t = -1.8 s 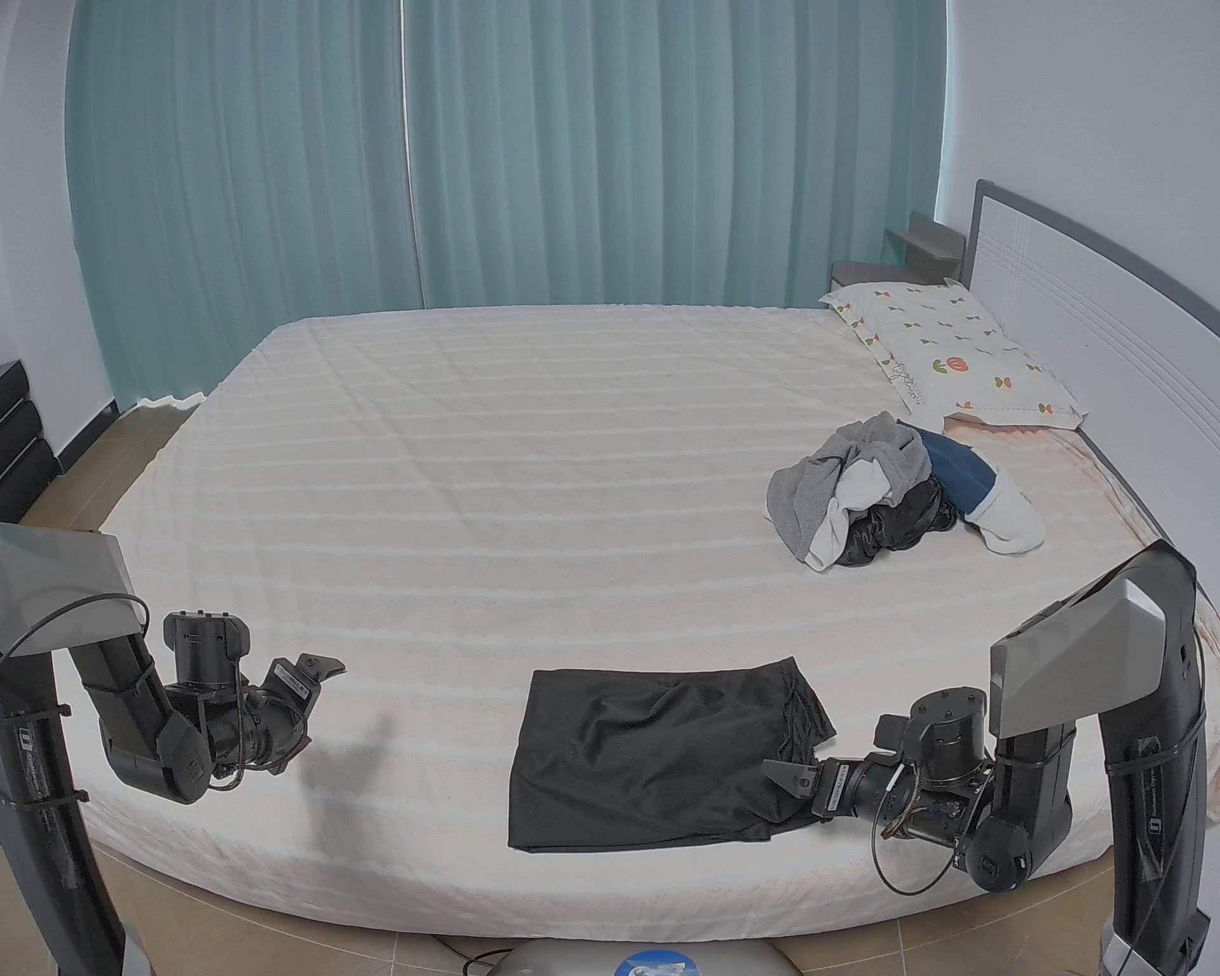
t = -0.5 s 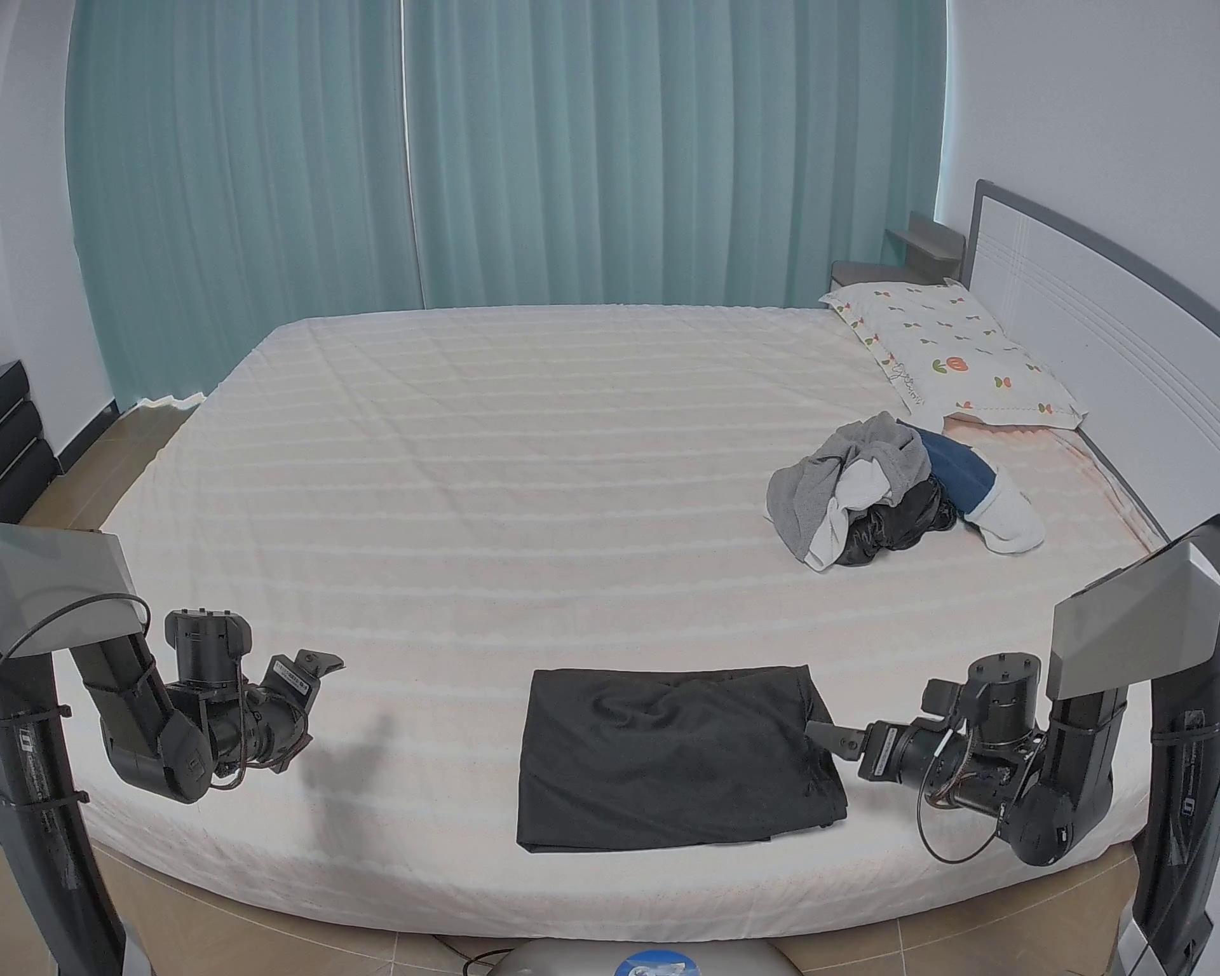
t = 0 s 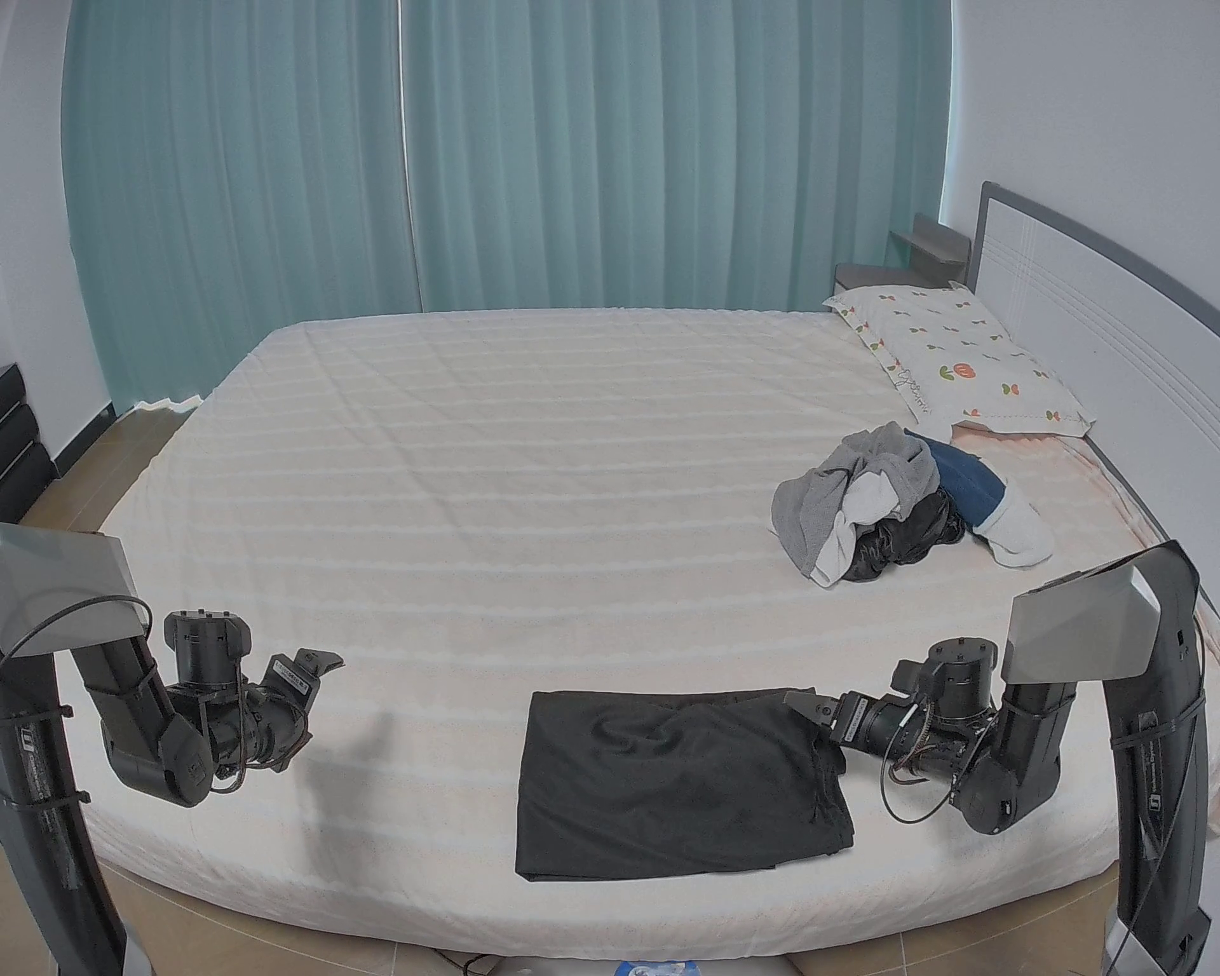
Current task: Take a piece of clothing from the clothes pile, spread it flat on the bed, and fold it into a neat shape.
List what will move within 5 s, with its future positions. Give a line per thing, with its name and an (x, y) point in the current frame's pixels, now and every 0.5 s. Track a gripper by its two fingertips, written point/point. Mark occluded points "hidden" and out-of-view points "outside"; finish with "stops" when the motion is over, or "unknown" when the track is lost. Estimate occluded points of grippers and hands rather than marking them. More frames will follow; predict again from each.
folded black shorts: (679, 783) (679, 785) (682, 785) (682, 785) (679, 749) (679, 736) (680, 732) (680, 727) (681, 725) (621, 726) (541, 726)
robot's left gripper: (308, 730)/(338, 660) (309, 731)/(339, 661) (311, 733)/(342, 663) (311, 733)/(343, 664) (311, 734)/(343, 664) (311, 732)/(343, 663) (312, 731)/(343, 661) (312, 730)/(343, 661) (318, 726)/(349, 656) (345, 728)/(380, 660) (350, 715)/(394, 656)
robot's right gripper: (792, 689)/(848, 707) (798, 685)/(817, 692) (830, 679)/(833, 680) (815, 674)/(864, 702) (823, 726)/(868, 744) (803, 738)/(849, 754) (834, 765)/(837, 766) (817, 760)/(857, 768) (854, 680)/(894, 711) stops

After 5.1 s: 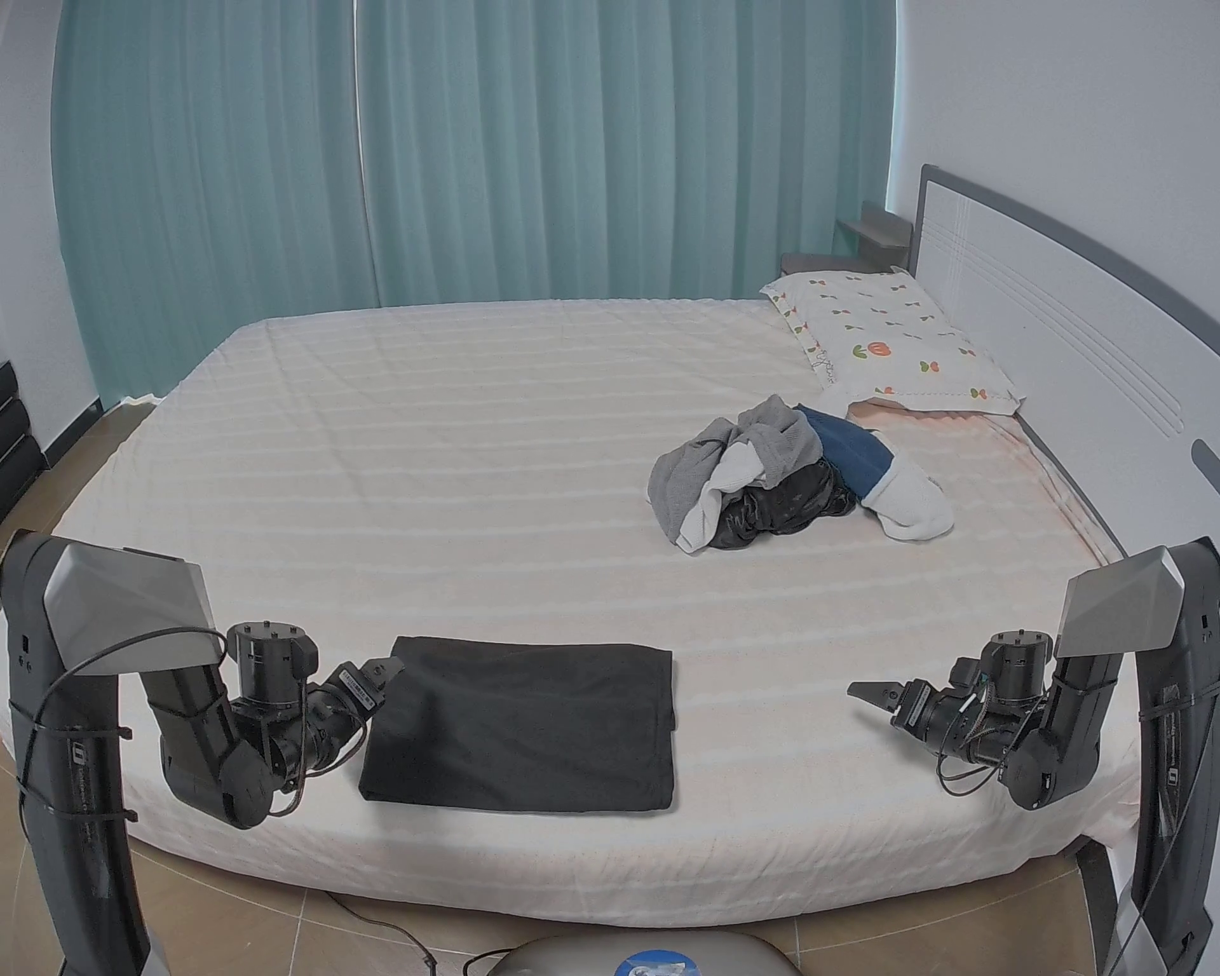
folded black shorts: (524, 726) (522, 729) (519, 731) (517, 734) (517, 734) (504, 737) (491, 739) (483, 740) (483, 742) (486, 747) (488, 753)
robot's left gripper: (346, 716)/(396, 662) (356, 724)/(411, 680) (357, 734)/(409, 694) (380, 717)/(384, 714) (376, 717)/(380, 714) (364, 718)/(368, 714) (339, 709)/(342, 706) (334, 709)/(338, 706) (333, 716)/(337, 713) (338, 723)/(341, 720) (329, 760)/(383, 716)

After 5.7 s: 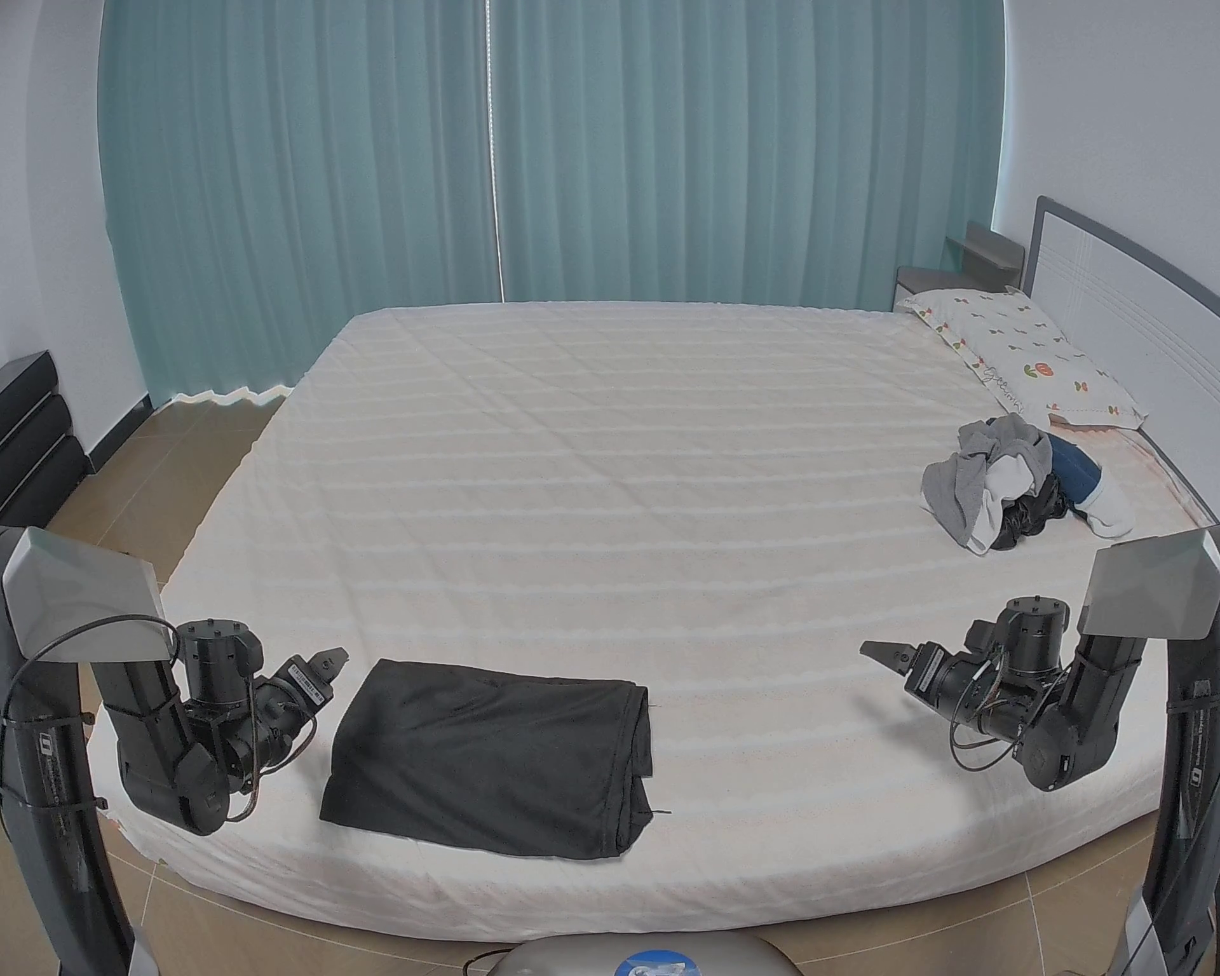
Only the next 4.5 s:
robot's left gripper: (291, 705)/(342, 653) (248, 653)/(309, 606) (132, 571)/(210, 551) (55, 610)/(140, 622) (14, 752)/(97, 809) outside/(65, 805) (74, 809)/(162, 880) (62, 807)/(152, 865) (76, 815)/(160, 875) (66, 815)/(154, 868)
robot's right gripper: (867, 641)/(912, 673) (911, 615)/(965, 635) (1023, 592)/(1087, 573) (1094, 729)/(1158, 671) (1140, 807)/(1216, 720) (1135, 822)/(1216, 744) (1131, 834)/(1201, 778) (1124, 842)/(1196, 780) (1134, 832)/(1203, 778) (1139, 828)/(1205, 778)

